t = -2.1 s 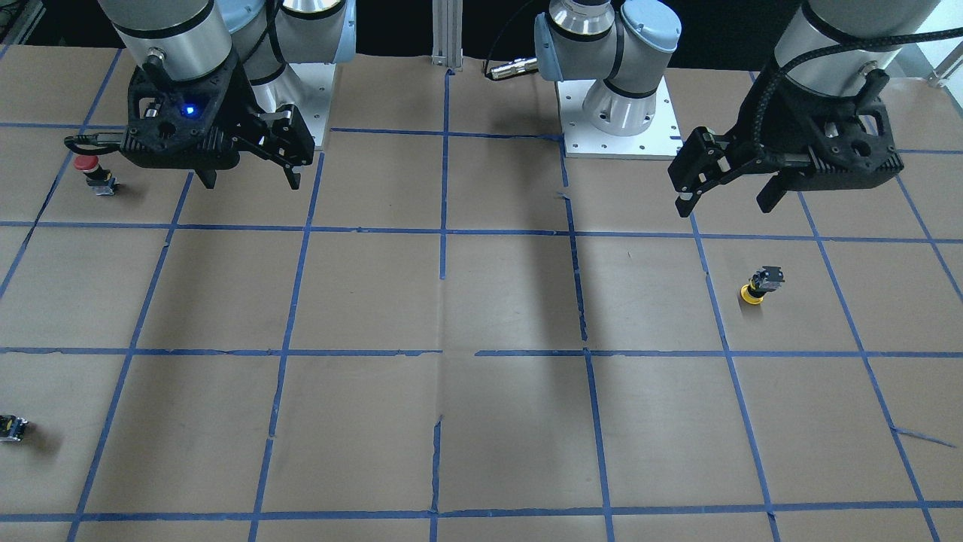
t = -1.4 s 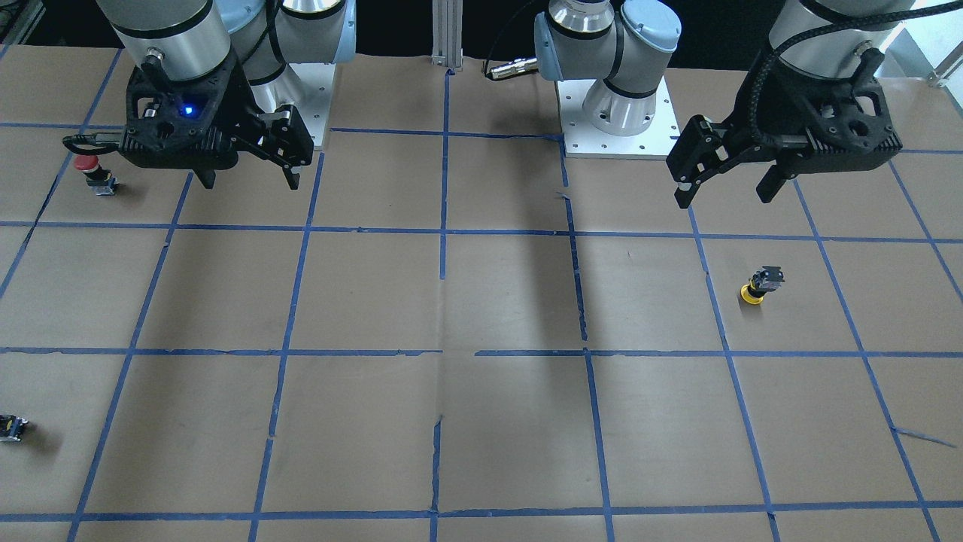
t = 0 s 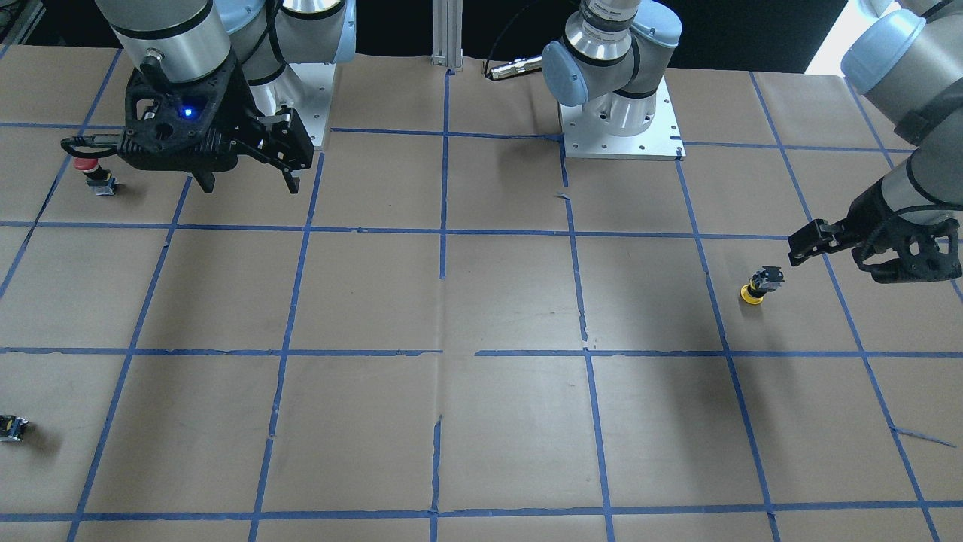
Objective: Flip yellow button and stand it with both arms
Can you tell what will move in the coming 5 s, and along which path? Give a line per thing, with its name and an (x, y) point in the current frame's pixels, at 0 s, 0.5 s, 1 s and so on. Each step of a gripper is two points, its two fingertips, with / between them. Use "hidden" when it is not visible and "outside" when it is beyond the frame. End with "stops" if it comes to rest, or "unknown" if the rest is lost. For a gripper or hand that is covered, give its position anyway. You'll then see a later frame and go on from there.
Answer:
yellow push button: (761, 285) (761, 285) (756, 286) (743, 291) (729, 296) (657, 295) (580, 279) (532, 254) (487, 230) (483, 218) (478, 205)
robot's left gripper: (850, 256)/(793, 259) (809, 272)/(760, 270) (786, 276)/(747, 274) (778, 289)/(756, 287) (769, 289)/(749, 288) (674, 292)/(660, 290) (557, 256)/(554, 250) (503, 214)/(504, 204) (500, 223)/(502, 215) (495, 212)/(497, 203) (487, 199)/(490, 190)
robot's right gripper: (293, 188)/(216, 187) (293, 188)/(216, 187) (293, 188)/(216, 187) (293, 189)/(217, 188) (293, 188)/(216, 187) (293, 189)/(217, 188) (293, 188)/(217, 187) (288, 190)/(210, 189) (219, 196)/(139, 196) (144, 177)/(94, 184) (149, 160)/(151, 186)

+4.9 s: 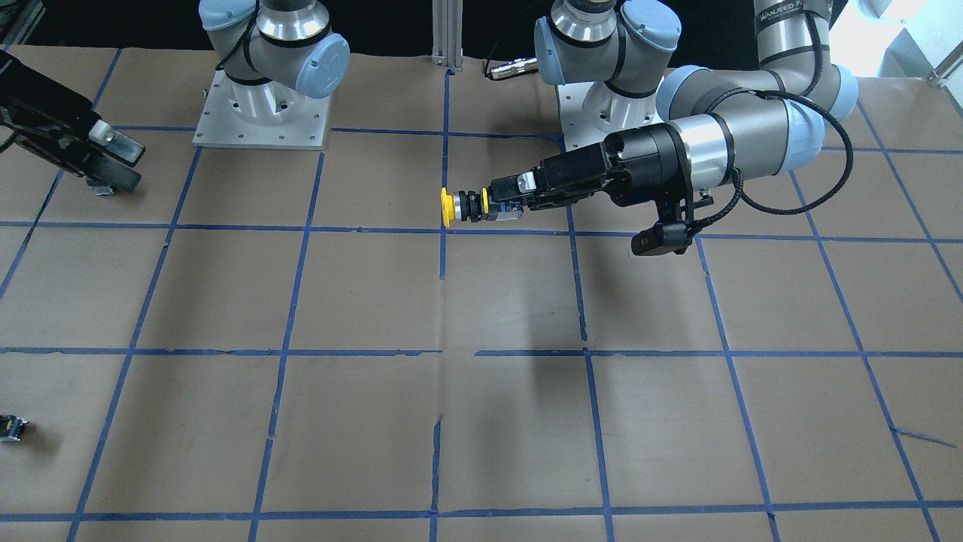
yellow push button: (480, 206) (469, 197) (458, 189) (450, 182) (450, 182) (450, 182) (450, 182) (450, 182) (450, 182) (450, 181) (435, 188)
robot's left gripper: (489, 201)/(492, 192) (464, 180)/(465, 169) (461, 176)/(462, 167) (461, 177)/(462, 168) (461, 178)/(462, 168) (462, 178)/(462, 168) (462, 178)/(462, 168) (462, 177)/(462, 167) (462, 177)/(462, 167) stops
robot's right gripper: (144, 160)/(140, 184) (217, 158)/(231, 192) (302, 175)/(308, 201) (355, 170)/(356, 199) (362, 164)/(364, 199) (400, 148)/(396, 187) (405, 155)/(400, 191) (426, 164)/(417, 198) (433, 168)/(425, 196) (436, 168)/(431, 184) (436, 162)/(430, 180)

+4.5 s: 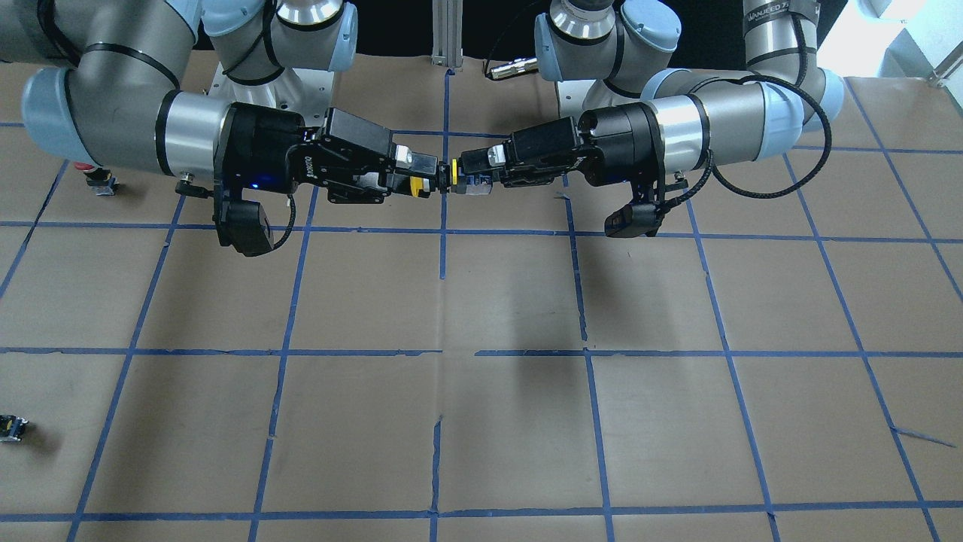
yellow push button: (450, 181) (435, 188) (419, 196) (381, 212) (278, 246) (183, 258) (87, 270) (47, 282) (46, 282) (53, 279) (59, 280)
robot's left gripper: (462, 176)/(463, 166) (467, 179)/(469, 162) (478, 184)/(483, 161) (503, 212)/(511, 191) (581, 282)/(591, 259) (654, 338)/(652, 332) (706, 348)/(688, 370) (747, 289)/(699, 315) (761, 216)/(693, 223) (750, 208)/(679, 206) (746, 210)/(674, 206)
robot's right gripper: (436, 167)/(431, 184) (436, 162)/(430, 180) (429, 175)/(420, 191) (380, 203)/(361, 213) (271, 240)/(244, 241) (131, 242)/(101, 236) (71, 263)/(40, 260) (49, 279)/(19, 279) (50, 271)/(20, 272) (60, 275)/(31, 277) (71, 271)/(4, 276)

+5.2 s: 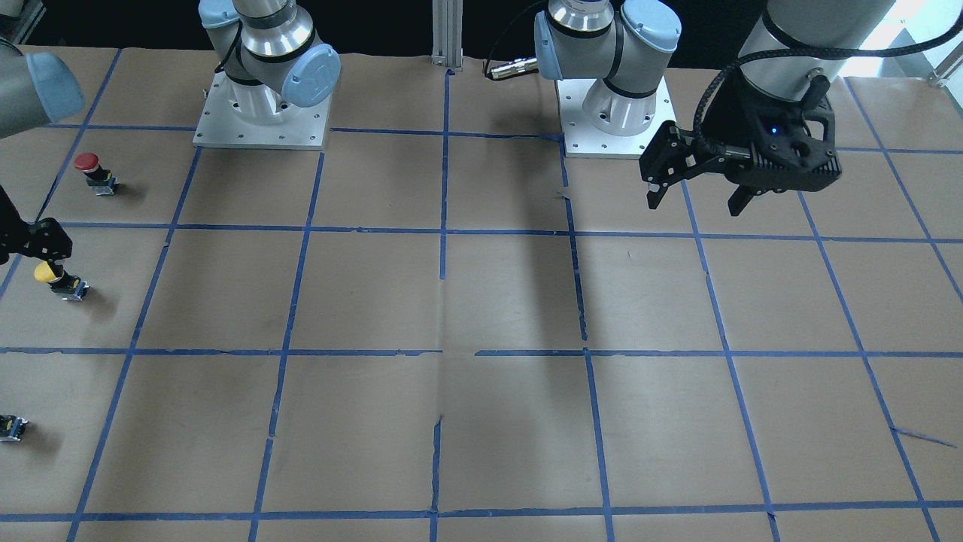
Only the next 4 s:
robot's left gripper: (728, 210)/(655, 204) (714, 202)/(641, 198) (712, 202)/(640, 201) (709, 203)/(637, 201) stops
robot's right gripper: (55, 272)/outside outside outside outside (169, 190)/(86, 181) (249, 211)/(168, 202) stops

